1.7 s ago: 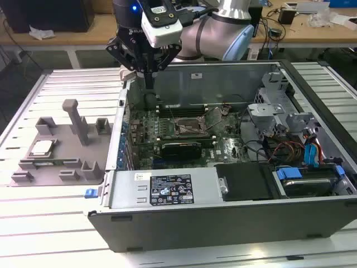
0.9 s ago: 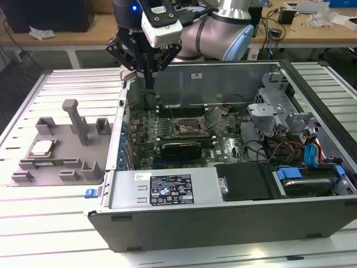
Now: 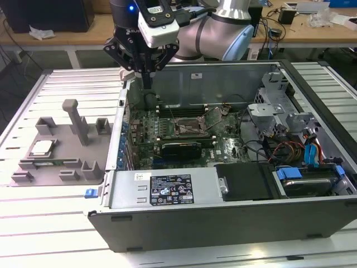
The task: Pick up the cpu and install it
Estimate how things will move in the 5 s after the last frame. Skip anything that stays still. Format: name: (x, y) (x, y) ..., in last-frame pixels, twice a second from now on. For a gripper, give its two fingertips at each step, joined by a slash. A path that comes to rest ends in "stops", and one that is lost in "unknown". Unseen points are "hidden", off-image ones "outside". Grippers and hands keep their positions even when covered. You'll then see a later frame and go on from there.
gripper: (150, 92)/(150, 92) (146, 92)/(146, 92) (142, 92)/(141, 92) (136, 92)/(136, 92) (131, 92)/(131, 92) (125, 92)/(124, 92) (116, 91)/(115, 91) (107, 91)/(107, 91) (102, 91)/(102, 91) (95, 90)/(95, 90) (89, 90)/(89, 90)

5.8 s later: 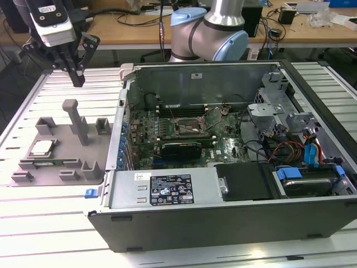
gripper: (82, 90)/(82, 90) (78, 90)/(78, 90) (74, 90)/(74, 90) (68, 91)/(68, 91) (65, 91)/(65, 91) (62, 92)/(62, 92) (55, 94)/(55, 94) (47, 98)/(47, 98) (45, 103)/(45, 103) (43, 107)/(43, 107) (41, 111)/(41, 111)

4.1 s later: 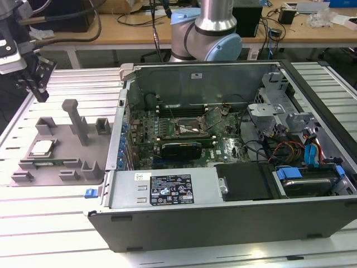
gripper: (45, 104)/(45, 104) (43, 108)/(43, 108) (40, 112)/(40, 112) (39, 112)/(39, 112) (39, 113)/(39, 113) (39, 114)/(39, 114) (39, 115)/(39, 115) (39, 116)/(39, 116) (39, 117)/(39, 117) (38, 120)/(38, 120) (38, 122)/(37, 122)

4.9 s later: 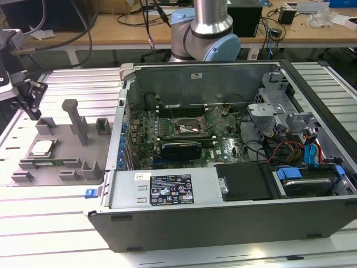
gripper: (38, 122)/(37, 122) (37, 125)/(37, 125) (37, 130)/(37, 130) (38, 134)/(37, 134) (38, 139)/(38, 139) (39, 143)/(38, 143) (39, 145)/(38, 145) (39, 145)/(39, 145) (44, 144)/(34, 145) (47, 144)/(29, 144) (49, 146)/(30, 146)

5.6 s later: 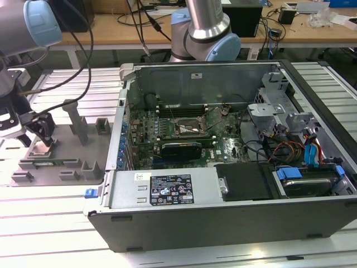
silver square CPU chip: (42, 148) (42, 148) (42, 148) (42, 148) (42, 148) (42, 148) (39, 144) (35, 138) (31, 133) (27, 128) (22, 120)
gripper: (50, 147)/(31, 148) (52, 149)/(32, 150) (53, 150)/(33, 151) (53, 150)/(34, 151) (53, 150)/(34, 151) (52, 150)/(35, 151) (51, 148)/(33, 149) (48, 144)/(31, 145) (44, 138)/(26, 139) (39, 131)/(20, 132) (35, 123)/(15, 124)

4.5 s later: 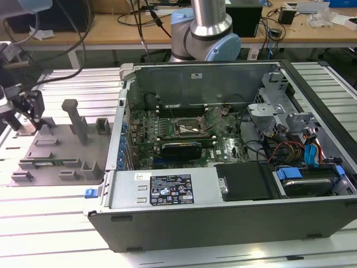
silver square CPU chip: (27, 128) (22, 120) (16, 113) (11, 106) (6, 98) (2, 90) (4, 90) (10, 90) (23, 90) (33, 90) (43, 89)
gripper: (39, 131)/(20, 132) (35, 123)/(15, 124) (31, 118)/(11, 119) (25, 109)/(4, 110) (20, 100)/outside (17, 95)/outside (18, 95)/outside (28, 94)/(6, 95) (39, 94)/(17, 95) (49, 94)/(27, 95) (58, 93)/(37, 94)

